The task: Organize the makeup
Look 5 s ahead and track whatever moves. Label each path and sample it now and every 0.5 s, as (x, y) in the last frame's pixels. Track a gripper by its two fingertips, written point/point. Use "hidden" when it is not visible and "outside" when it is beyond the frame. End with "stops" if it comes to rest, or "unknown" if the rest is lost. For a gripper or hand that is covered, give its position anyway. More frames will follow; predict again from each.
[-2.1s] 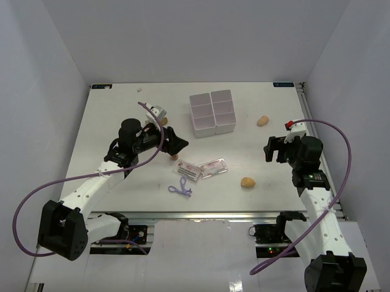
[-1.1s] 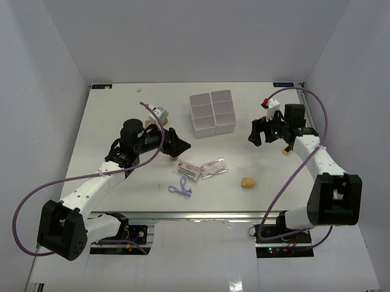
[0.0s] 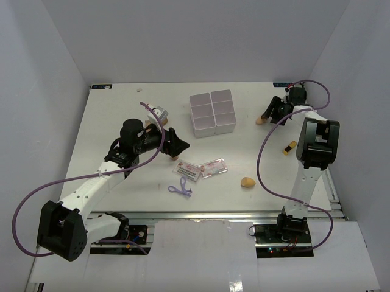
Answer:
peach makeup sponge: (261, 120) (260, 119) (259, 117) (248, 113) (231, 115) (226, 119) stops
robot's right gripper: (263, 117)/(271, 121) (261, 114)/(267, 117) (261, 116)/(261, 116) (256, 105)/(257, 105) (226, 111)/(227, 111) (223, 116)/(232, 113) (226, 111)/(236, 107) (225, 117)/(232, 112) (227, 116)/(229, 115) stops

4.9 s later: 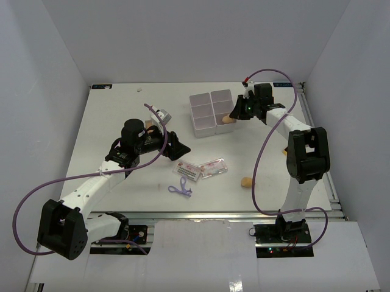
orange makeup sponge: (247, 182) (247, 182) (247, 182) (247, 182) (247, 182) (247, 182) (248, 182) (248, 182) (241, 150) hidden hidden
robot's right gripper: (231, 116)/(232, 116) (229, 115)/(233, 115) (229, 115)/(234, 115) (230, 114)/(235, 113) (240, 158)/(242, 148) (253, 187)/(252, 174) (249, 185)/(247, 175) (247, 182)/(247, 181) (238, 144)/(238, 144) (223, 117)/(223, 116) (222, 119)/(222, 118)

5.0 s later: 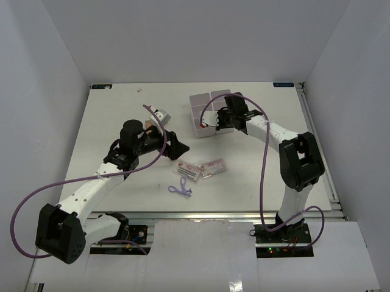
robot's left gripper: (177, 137)/(189, 148) (177, 137)/(189, 148) (177, 137)/(189, 148) (177, 137)/(189, 148) (178, 138)/(186, 145) (163, 143)/(179, 147) (161, 152)/(179, 150) (163, 155)/(181, 153) (169, 149)/(182, 148) (169, 153)/(179, 153) (170, 151)/(179, 151)
robot's right gripper: (222, 119)/(222, 118) (222, 123)/(222, 113) (223, 121)/(224, 111) (223, 122)/(224, 113) (232, 132)/(237, 123) (253, 146)/(259, 133) (256, 148)/(262, 135) (256, 147)/(264, 138) stops

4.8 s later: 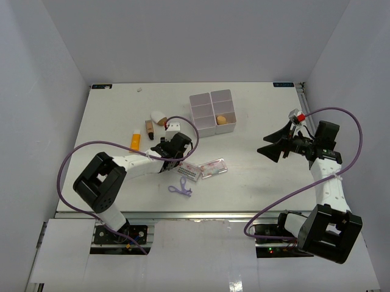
robot's left gripper: (168, 153)/(177, 153) (191, 125)/(200, 125) (205, 120)/(213, 121) (205, 118)/(213, 118) (206, 122)/(214, 123) (205, 121)/(219, 122) (187, 112)/(203, 113) (146, 133)/(160, 130) (145, 133)/(158, 130) (145, 130)/(157, 127) (145, 126)/(154, 124)

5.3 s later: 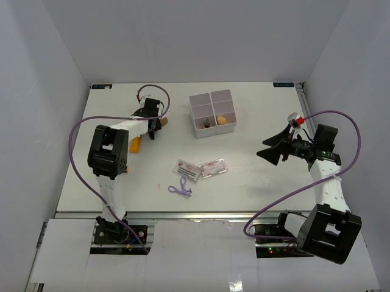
rectangular foundation bottle with black cap: (151, 129) (156, 130) (174, 136) (188, 152) (196, 164) (201, 167) (202, 169) (203, 171) (206, 169) (211, 161) (212, 142)
robot's left gripper: (147, 129)/(155, 127) (152, 131)/(159, 129) (179, 139)/(183, 137) (191, 150)/(193, 148) (197, 164)/(199, 164) (205, 169)/(206, 169) (207, 171)/(209, 171) (207, 171)/(209, 172) (204, 158)/(212, 161) (185, 136)/(196, 148) (188, 136)/(201, 138)
robot's right gripper: (257, 152)/(263, 141) (252, 158)/(257, 144) (228, 175)/(226, 153) (216, 168)/(215, 145) (217, 174)/(211, 153) (214, 177)/(208, 158) (210, 174)/(206, 162) (210, 172)/(207, 163) (212, 174)/(210, 165) (218, 166)/(218, 158) (216, 146)/(219, 139)

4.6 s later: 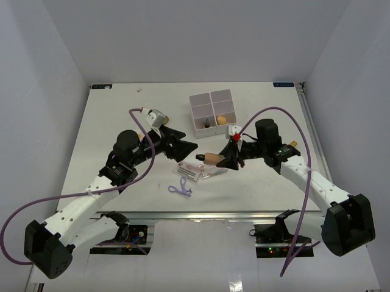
rectangular foundation bottle with black cap: (211, 159) (212, 138) (212, 135) (212, 135) (212, 136) (211, 136) (208, 128) (204, 119) (204, 121) hidden hidden
robot's left gripper: (185, 134)/(197, 144) (190, 135)/(203, 136) (196, 136)/(208, 135) (203, 136)/(211, 133) (207, 136)/(212, 133) (210, 137)/(213, 135) (205, 135)/(209, 133) (195, 113)/(202, 112) (195, 116)/(203, 116) (198, 118)/(205, 118) (200, 118)/(207, 119)
robot's right gripper: (216, 164)/(216, 157) (215, 144)/(218, 136) (214, 142)/(218, 135) (213, 143)/(217, 135) (213, 143)/(217, 136) (213, 143)/(217, 135) (213, 151)/(223, 131) (230, 148)/(241, 127) (233, 147)/(244, 127) stops

